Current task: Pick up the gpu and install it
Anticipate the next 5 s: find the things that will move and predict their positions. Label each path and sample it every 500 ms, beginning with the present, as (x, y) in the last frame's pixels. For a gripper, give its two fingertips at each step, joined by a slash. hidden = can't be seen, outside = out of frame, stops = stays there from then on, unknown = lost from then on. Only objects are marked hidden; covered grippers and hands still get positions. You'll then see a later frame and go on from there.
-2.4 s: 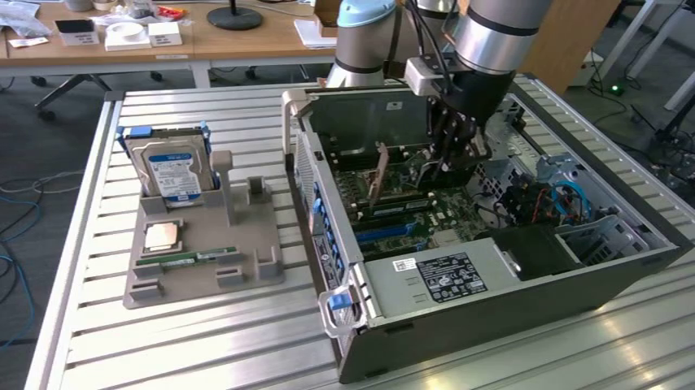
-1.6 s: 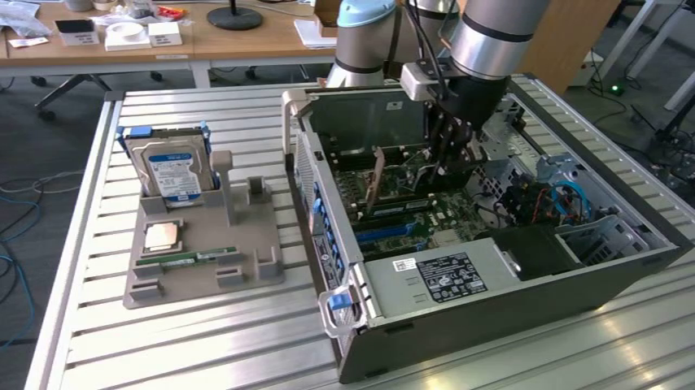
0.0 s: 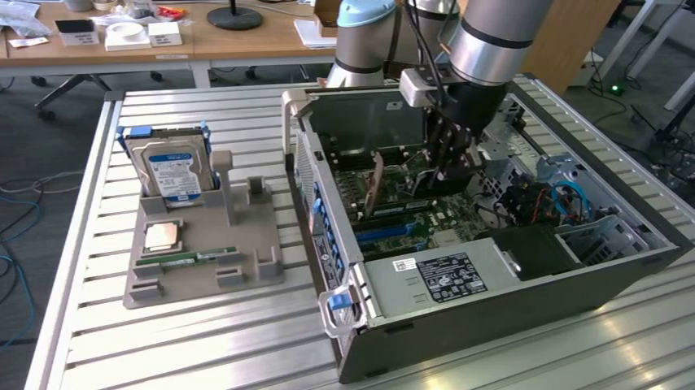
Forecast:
graphics card with metal bracket: (426, 186) (425, 188) (424, 189) (422, 191) (420, 193) (418, 195) (416, 196) (414, 198) stops
gripper: (430, 175)/(434, 183) (428, 178)/(432, 186) (426, 179)/(431, 186) (425, 180)/(430, 188) (423, 184)/(427, 192) (422, 185)/(426, 193) (420, 186)/(424, 194) (418, 187)/(422, 195) stops

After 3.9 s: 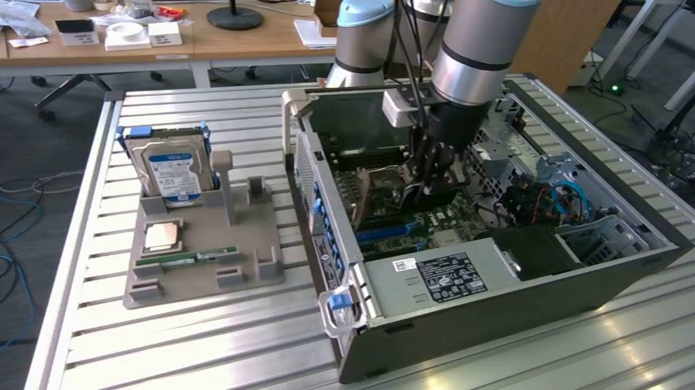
graphics card with metal bracket: (413, 199) (412, 200) (411, 201) (410, 202) (410, 202) (408, 203) (406, 204) (405, 204) stops

